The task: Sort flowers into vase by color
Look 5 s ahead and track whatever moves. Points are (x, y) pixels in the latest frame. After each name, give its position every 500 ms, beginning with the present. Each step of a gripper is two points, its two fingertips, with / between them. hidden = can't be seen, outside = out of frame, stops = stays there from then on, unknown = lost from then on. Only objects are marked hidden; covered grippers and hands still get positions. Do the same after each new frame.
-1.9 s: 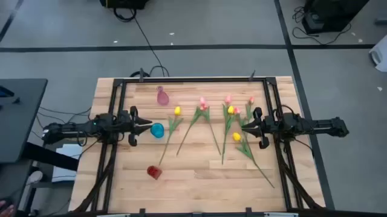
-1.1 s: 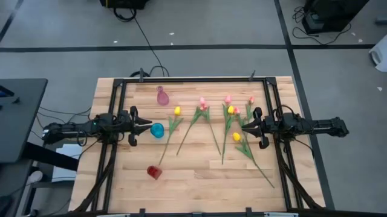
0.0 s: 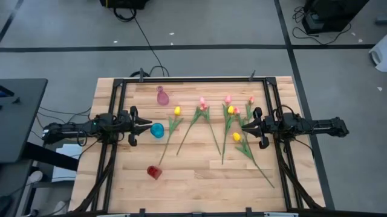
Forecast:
robot's left gripper: (152, 123)/(152, 127) (152, 123)/(152, 127) (152, 123)/(152, 127) (151, 121)/(151, 124) (146, 116)/(145, 119) (148, 109)/(147, 112) (171, 111)/(173, 113) (182, 120)/(185, 123) (175, 127)/(178, 130) (172, 125)/(174, 128) (169, 127)/(174, 132)
robot's right gripper: (242, 129)/(242, 127) (242, 129)/(242, 127) (242, 129)/(242, 127) (243, 126)/(243, 123) (258, 117)/(257, 114) (252, 113)/(252, 110) (241, 100)/(242, 99) (236, 103)/(237, 101) (235, 107)/(236, 105) stops

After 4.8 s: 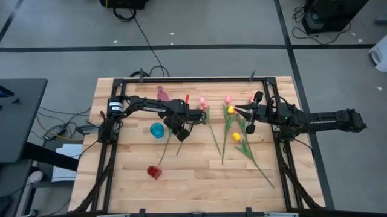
yellow tulip: (172, 128) (172, 129) (171, 129) (175, 128) (178, 106) (175, 80) (168, 64) (167, 65) (167, 73) (166, 79) (166, 79)
pink tulip: (209, 120) (209, 120) (209, 120) (209, 120) (213, 121) (216, 121) stops
robot's left gripper: (170, 127)/(173, 131) (170, 127)/(175, 133) (165, 131)/(169, 137) (172, 133)/(172, 134) (182, 108)/(182, 109) (176, 83)/(176, 83) (165, 68)/(165, 68) (166, 71)/(166, 71) (159, 82)/(162, 84) (166, 97)/(170, 101) (184, 120)/(188, 124)

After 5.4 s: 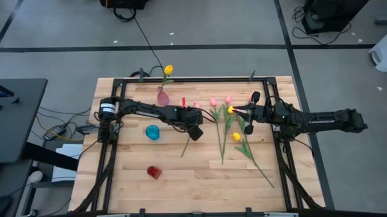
pink tulip: (192, 124) (192, 125) (191, 127) (189, 115) (179, 108) (168, 104) (171, 106) (175, 107) (173, 110) (164, 116) (162, 118)
robot's left gripper: (190, 123)/(194, 127) (191, 123)/(195, 127) (192, 126)/(193, 126) (193, 114)/(193, 114) (172, 111)/(172, 111) (167, 110)/(167, 110) (167, 116)/(167, 116) (170, 117)/(170, 117) (172, 119)/(172, 119) (161, 122)/(161, 122) (161, 124)/(161, 124)
robot's right gripper: (232, 110)/(233, 107) (232, 110)/(233, 107) (232, 110)/(233, 107) (232, 110)/(233, 107) (232, 110)/(233, 107) (232, 110)/(233, 107) (232, 110)/(233, 107) (232, 110)/(233, 107) (232, 111)/(232, 108) (228, 116)/(229, 113) (192, 126)/(192, 123)

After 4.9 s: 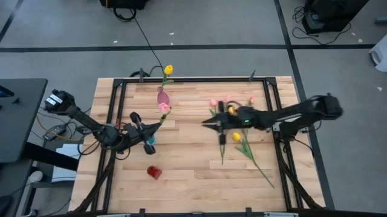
pink tulip: (163, 117) (158, 120) (154, 123) (153, 124) (154, 124) (155, 124) (156, 124) (155, 126) (159, 118) (165, 107) (168, 104)
robot's left gripper: (161, 124)/(161, 124) (161, 126)/(161, 126) (152, 132)/(152, 132) (152, 134)/(152, 134) (152, 132)/(152, 132) (154, 133)/(154, 133) (156, 132)/(156, 132) (144, 127)/(146, 132) (140, 135)/(142, 140) (138, 126)/(141, 131) (132, 121)/(134, 127)
robot's right gripper: (200, 126)/(200, 123) (172, 127)/(172, 124) (167, 132)/(167, 124) (155, 137)/(155, 129) (153, 136)/(152, 129) (153, 133)/(152, 127) (153, 132)/(153, 130) (155, 133)/(155, 133) (162, 130)/(162, 130) (167, 117)/(167, 116) (169, 117)/(169, 117)

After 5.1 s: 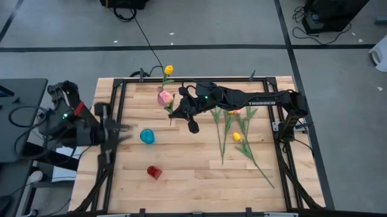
pink tulip: (169, 104) (169, 106) (169, 109) (169, 110) (169, 113) (169, 113) (169, 115) (170, 115) (180, 110) (181, 110) (181, 112)
blue vase: (148, 137) (148, 137) (148, 137) (148, 137) (148, 137) (148, 137) (148, 136) (149, 134) (156, 135) (174, 133) (182, 133)
robot's left gripper: (132, 130)/(133, 138) (153, 159)/(150, 165) (153, 144)/(152, 149) (146, 135)/(147, 139) (142, 133)/(144, 141) (144, 129)/(146, 138) (148, 127)/(150, 135) (150, 130)/(151, 136) (159, 129)/(160, 135) (178, 128)/(179, 134) (184, 125)/(185, 135)
robot's right gripper: (170, 117)/(169, 117) (170, 118)/(170, 118) (173, 123)/(172, 123) (171, 123)/(171, 122) (172, 126)/(171, 125) (172, 126)/(171, 126) (172, 127)/(172, 127) (174, 128)/(174, 127) (183, 122)/(182, 121) (188, 121)/(188, 120) (186, 124)/(186, 123)

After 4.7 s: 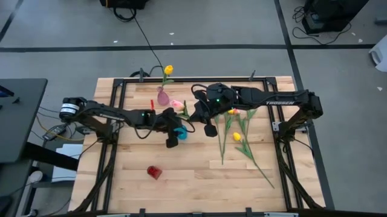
pink tulip: (181, 111) (181, 113) (183, 110) (187, 108) (193, 116) (195, 113) (196, 110) stops
robot's left gripper: (182, 127)/(183, 133) (181, 123)/(182, 136) (170, 118)/(172, 130) (164, 112)/(167, 124) (163, 110)/(165, 123) (162, 110)/(165, 122) (165, 111)/(167, 123) stops
robot's right gripper: (188, 122)/(188, 121) (184, 125)/(184, 124) (183, 121)/(183, 121) (186, 121)/(186, 120) (192, 128)/(191, 121) (216, 127)/(217, 119) (244, 122)/(248, 118) (249, 119)/(253, 116) (246, 123)/(250, 120) (244, 126)/(248, 123) (244, 125)/(245, 123)

